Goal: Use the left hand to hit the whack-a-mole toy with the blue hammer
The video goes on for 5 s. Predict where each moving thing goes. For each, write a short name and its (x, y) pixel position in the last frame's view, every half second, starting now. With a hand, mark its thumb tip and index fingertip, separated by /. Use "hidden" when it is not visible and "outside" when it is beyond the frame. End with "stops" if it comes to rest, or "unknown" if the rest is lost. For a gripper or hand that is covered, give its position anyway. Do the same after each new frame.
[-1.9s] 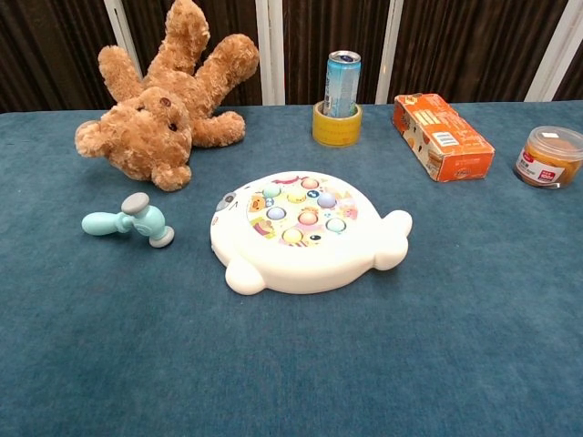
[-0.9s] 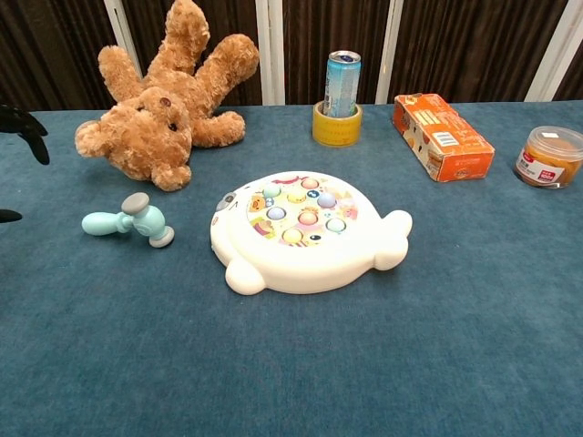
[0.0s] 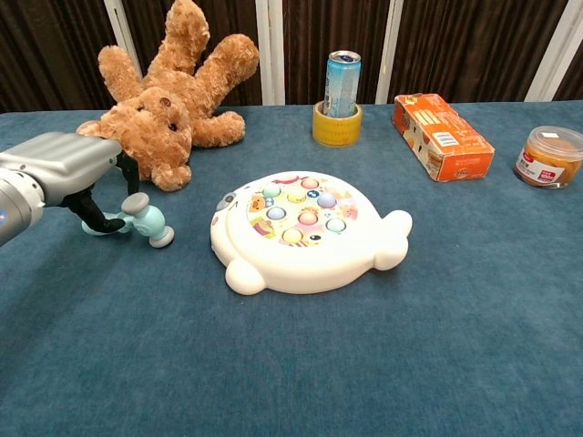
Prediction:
light blue toy hammer: (131, 221) (131, 221) (131, 221) (135, 215) (150, 198) (199, 161) (249, 145) (241, 155) (234, 163) (235, 162) (238, 157)
left robot hand: (122, 223)/(134, 192) (130, 231)/(140, 195) (134, 233)/(142, 200) (139, 226)/(148, 197) (156, 208)/(163, 182) (205, 172)/(208, 148) (257, 156)/(262, 132) (249, 166)/(260, 139) (242, 173)/(255, 145) (244, 171)/(256, 144) (246, 167)/(258, 139)

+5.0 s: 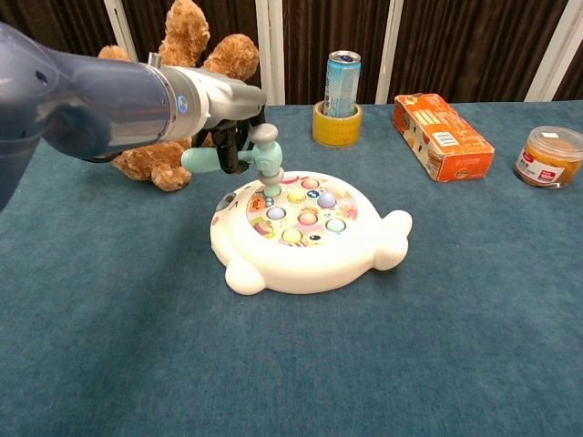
light blue toy hammer: (238, 157) (251, 150) (258, 166) (259, 172) (251, 159) (185, 154) (97, 197) (97, 233) (99, 247) (100, 248) (106, 237)
left robot hand: (246, 167)/(258, 139) (260, 160)/(272, 133) (266, 177)/(280, 149) (268, 183)/(282, 154) (259, 170)/(272, 141) (192, 164)/(202, 137) (104, 207)/(113, 180) (102, 242)/(114, 215) (104, 258)/(121, 230) (103, 259)/(124, 229) (108, 245)/(126, 214)

